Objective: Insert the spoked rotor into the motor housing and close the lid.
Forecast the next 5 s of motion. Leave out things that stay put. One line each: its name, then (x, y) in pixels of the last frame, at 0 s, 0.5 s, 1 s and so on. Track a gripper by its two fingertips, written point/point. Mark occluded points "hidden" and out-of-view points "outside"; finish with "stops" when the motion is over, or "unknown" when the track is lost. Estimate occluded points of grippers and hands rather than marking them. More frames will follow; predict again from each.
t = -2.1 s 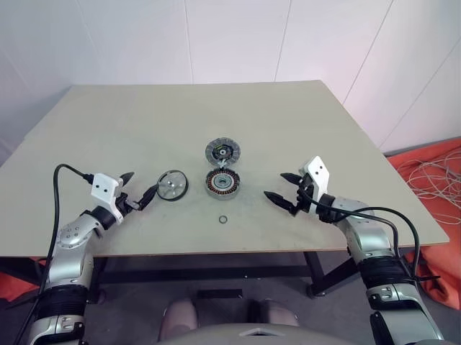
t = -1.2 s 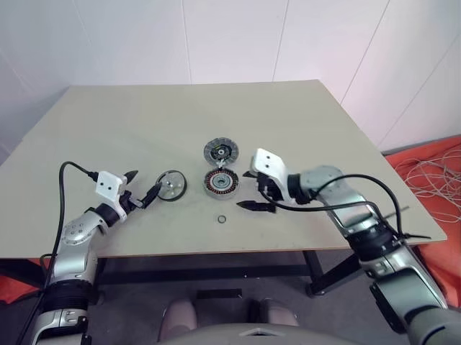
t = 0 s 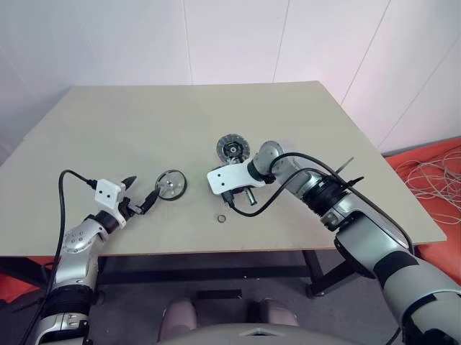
small metal ring: (223, 219) (223, 219) (223, 219) hidden hidden hidden (224, 218) (224, 218) (224, 218) (227, 219) (232, 215)
motor housing with copper coils: (225, 181) (215, 189) (211, 193) (212, 194) stops
round grey motor lid: (233, 149) (220, 157) (216, 160) stops
left gripper: (137, 176)/(161, 188) (136, 177)/(160, 188) (136, 176)/(160, 187) (137, 175)/(161, 186) (138, 172)/(162, 183) (139, 168)/(163, 180) (140, 165)/(164, 177) (139, 166)/(163, 178) (139, 167)/(162, 180) (139, 166)/(162, 178) (139, 163)/(163, 176)
right gripper: (229, 178)/(238, 193) (225, 180)/(233, 195) (222, 183)/(229, 198) (224, 187)/(224, 208) (229, 191)/(220, 214) (231, 195)/(222, 220) (231, 202)/(230, 232) (226, 209)/(229, 239) (224, 210)/(226, 235) (227, 212)/(228, 226) (233, 210)/(234, 219)

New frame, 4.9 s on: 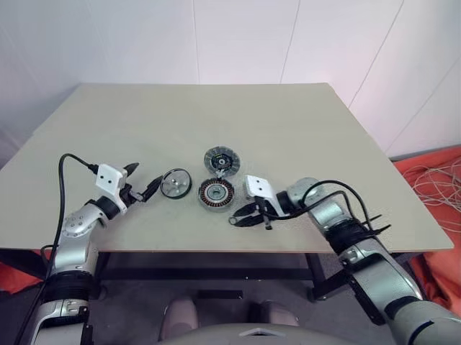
small metal ring: (233, 221) (231, 194) (215, 188) (212, 189) (215, 190) (214, 192) (213, 193) (213, 193) (215, 192) hidden (215, 192)
left gripper: (139, 163)/(163, 175) (139, 164)/(163, 177) (148, 175)/(169, 189) (156, 186)/(173, 207) (164, 186)/(180, 208) (168, 184)/(184, 206) stops
right gripper: (233, 216)/(234, 224) (233, 189)/(233, 197) (218, 183)/(218, 190) (214, 183)/(212, 190) (216, 185)/(215, 191) (213, 188)/(211, 193) (212, 188)/(210, 193) (212, 188)/(211, 194) (214, 176)/(204, 198) (209, 172)/(199, 190) (209, 175)/(199, 188)

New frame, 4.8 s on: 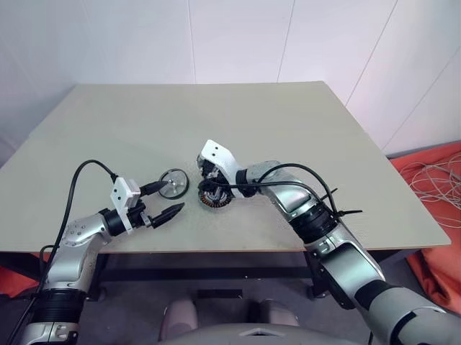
right gripper: (209, 172)/(198, 187) (209, 179)/(201, 190) (210, 180)/(205, 192) (210, 184)/(206, 195) (213, 185)/(209, 196) (218, 183)/(214, 198) (213, 185)/(209, 196) (213, 184)/(205, 201) (215, 181)/(205, 204) (216, 180)/(205, 202) (217, 180)/(205, 199)

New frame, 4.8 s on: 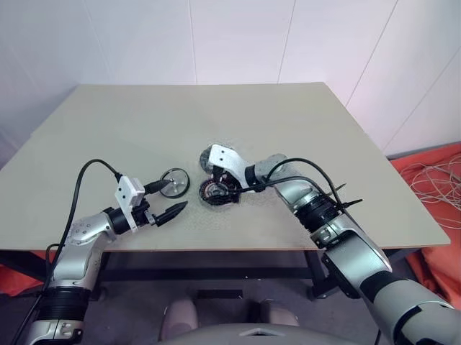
right gripper: (217, 178)/(204, 200) (217, 181)/(207, 199) (218, 185)/(211, 198) (216, 185)/(210, 197) (215, 186)/(210, 197) (211, 187)/(207, 194) (210, 179)/(206, 189) (222, 172)/(218, 192) (223, 176)/(214, 199) (223, 180)/(213, 203) (219, 185)/(217, 195)

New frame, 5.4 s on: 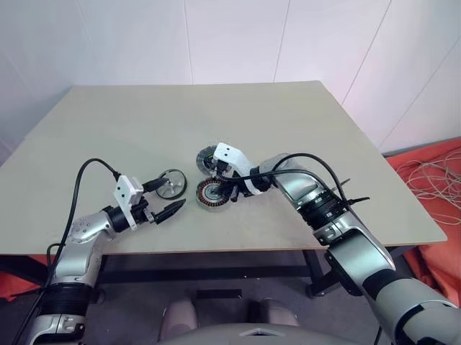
left gripper: (170, 178)/(186, 199) (171, 178)/(187, 198) (168, 173)/(184, 193) (154, 173)/(174, 190) (154, 174)/(174, 190) (154, 174)/(174, 190) (160, 175)/(179, 192) stops
right gripper: (218, 188)/(217, 193) (237, 178)/(236, 181) (251, 172)/(251, 175) (251, 170)/(244, 180) (240, 176)/(237, 182) (231, 183)/(231, 186) (226, 183)/(226, 187) (221, 185)/(221, 189) (223, 184)/(223, 187) (220, 186)/(220, 190) (220, 175)/(220, 178)

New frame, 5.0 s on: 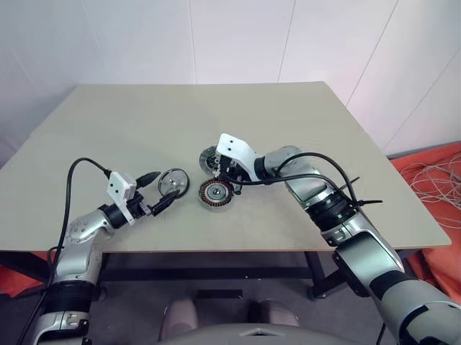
right gripper: (220, 175)/(220, 178) (215, 191)/(215, 195) (217, 189)/(217, 193) (216, 185)/(216, 189) (214, 184)/(214, 188) (214, 187)/(214, 190) (218, 190)/(218, 193) (216, 185)/(216, 188) (214, 188)/(214, 191) (217, 185)/(217, 188) (215, 190)/(215, 193)

